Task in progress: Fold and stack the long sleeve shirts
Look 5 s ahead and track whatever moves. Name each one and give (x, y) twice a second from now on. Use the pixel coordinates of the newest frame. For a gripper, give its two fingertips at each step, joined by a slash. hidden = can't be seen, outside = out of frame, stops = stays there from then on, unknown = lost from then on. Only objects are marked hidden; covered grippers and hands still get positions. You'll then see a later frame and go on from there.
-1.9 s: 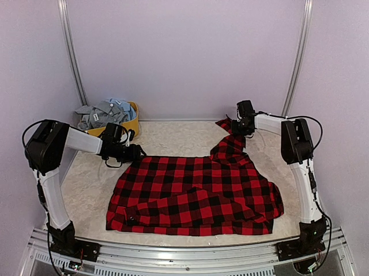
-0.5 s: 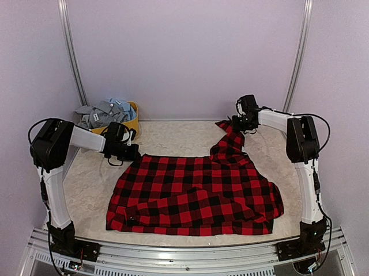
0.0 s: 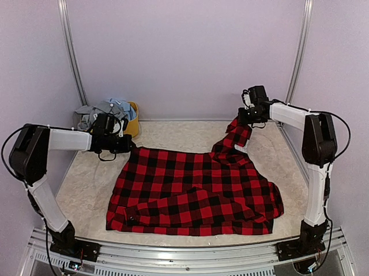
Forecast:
red and black plaid shirt: (196, 190) (195, 191) (195, 197) (195, 200) (195, 203) stops
robot's left gripper: (135, 146)/(135, 146) (134, 147)/(135, 147) (131, 157)/(131, 157) (128, 159)/(128, 159) (126, 170)/(126, 170) (121, 173)/(129, 174) (128, 173)/(140, 173) (147, 182)/(155, 183) (145, 196)/(150, 198) (146, 183)/(158, 186) (125, 186)/(138, 185)
robot's right gripper: (241, 119)/(241, 119) (244, 127)/(244, 127) (251, 140)/(251, 140) (253, 157)/(253, 157) (251, 169)/(251, 169) (256, 171)/(256, 171) (256, 173)/(256, 173) (260, 175)/(260, 175) (261, 178)/(261, 178) stops

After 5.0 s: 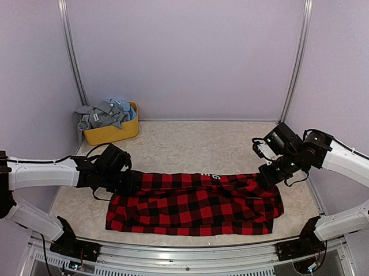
robot's left gripper: (127, 186)/(140, 185) (121, 183)/(129, 181) (126, 184)/(131, 183) (131, 183)/(131, 183) (128, 184)/(128, 184) (123, 196)/(129, 195) (133, 184)/(144, 182) (145, 176)/(158, 176) (141, 171)/(159, 171) (143, 172)/(161, 173) (146, 176)/(164, 177)
robot's right gripper: (260, 180)/(260, 180) (257, 180)/(257, 180) (257, 180)/(257, 180) (257, 180)/(257, 180) (260, 177)/(260, 177) (261, 178)/(261, 178) (254, 181)/(254, 181) (245, 196)/(258, 191) (246, 184)/(264, 178) (252, 186)/(263, 184) (254, 191)/(259, 190)

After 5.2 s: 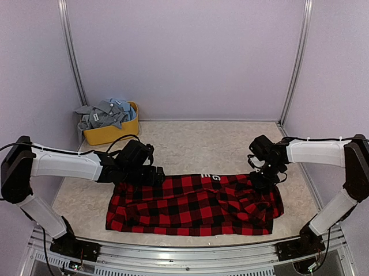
robot's left gripper: (147, 177)/(165, 178) (158, 157)/(177, 157) (195, 151)/(204, 161) (215, 166)/(217, 169) (219, 164)/(219, 164) (256, 200)/(256, 202) (253, 237)/(253, 238) (229, 182)/(229, 183) (186, 163)/(186, 163) (162, 165)/(162, 165) (146, 170)/(146, 170)
robot's right gripper: (257, 189)/(257, 189) (247, 156)/(247, 156) (226, 148)/(226, 148) (222, 148)/(222, 148) (230, 151)/(235, 145) (243, 138)/(256, 134) (243, 153)/(256, 150) (245, 156)/(258, 153) (246, 159)/(260, 156) (244, 164)/(257, 161) (242, 168)/(255, 165)

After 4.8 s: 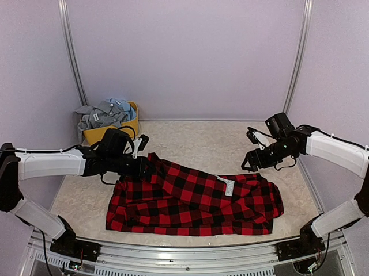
robot's left gripper: (154, 169)/(154, 169) (145, 175)/(145, 175) (159, 175)/(159, 175) (161, 174)/(161, 174) (161, 173)/(161, 173) (167, 167)/(168, 167) (157, 175)/(158, 174) (136, 188)/(146, 186) (129, 177)/(149, 174) (149, 183)/(168, 183) (151, 187)/(171, 188)
robot's right gripper: (243, 167)/(255, 164) (241, 169)/(254, 167) (235, 168)/(247, 166) (230, 169)/(240, 168) (237, 179)/(245, 179) (242, 178)/(253, 178) (243, 166)/(254, 165) (243, 167)/(254, 167) (239, 171)/(249, 170) (233, 179)/(243, 178) (242, 182)/(252, 182)

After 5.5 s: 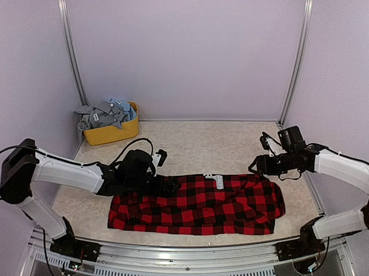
red and black plaid shirt: (197, 204) (197, 204) (197, 204) (193, 197) (188, 191) (186, 186) (195, 186) (209, 185) (210, 185) (208, 184) (205, 184)
robot's left gripper: (162, 181)/(181, 186) (213, 201)/(227, 211) (212, 208)/(226, 218) (201, 174)/(217, 185) (156, 168)/(174, 175) (148, 196)/(165, 202) (158, 220)/(173, 226) (200, 222)/(212, 229) (209, 213)/(219, 227) (188, 192)/(203, 203) (173, 186)/(191, 193)
robot's right gripper: (249, 169)/(260, 170) (252, 191)/(263, 194) (252, 196)/(264, 199) (244, 183)/(256, 186) (217, 139)/(228, 139) (220, 121)/(237, 118) (226, 132)/(242, 132) (224, 144)/(240, 144) (211, 144)/(226, 143) (203, 140)/(216, 141) (190, 136)/(201, 137)

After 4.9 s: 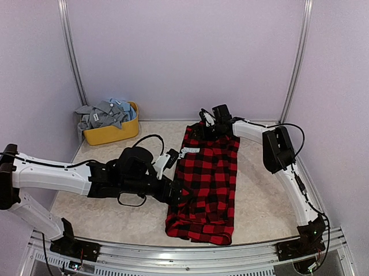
red and black plaid shirt: (205, 184) (205, 184) (204, 184) (204, 179) (205, 174) (205, 174) (205, 174) (205, 174) (204, 175) (202, 180) (201, 182)
robot's left gripper: (175, 185)/(192, 193) (171, 193)/(190, 200) (172, 194)/(191, 201) (167, 191)/(187, 197) (162, 188)/(181, 195) (171, 194)/(181, 217) (182, 206)/(184, 226) (182, 217)/(182, 228) (184, 227)/(184, 227) (179, 234)/(179, 235) (177, 233)/(177, 233)
robot's right gripper: (191, 137)/(203, 137) (195, 127)/(208, 127) (204, 146)/(219, 145) (204, 159)/(218, 158) (208, 155)/(223, 153) (218, 182)/(233, 173) (222, 214)/(235, 204) (223, 216)/(236, 206) (223, 220)/(235, 210) (220, 235)/(232, 221) (213, 244)/(221, 232)

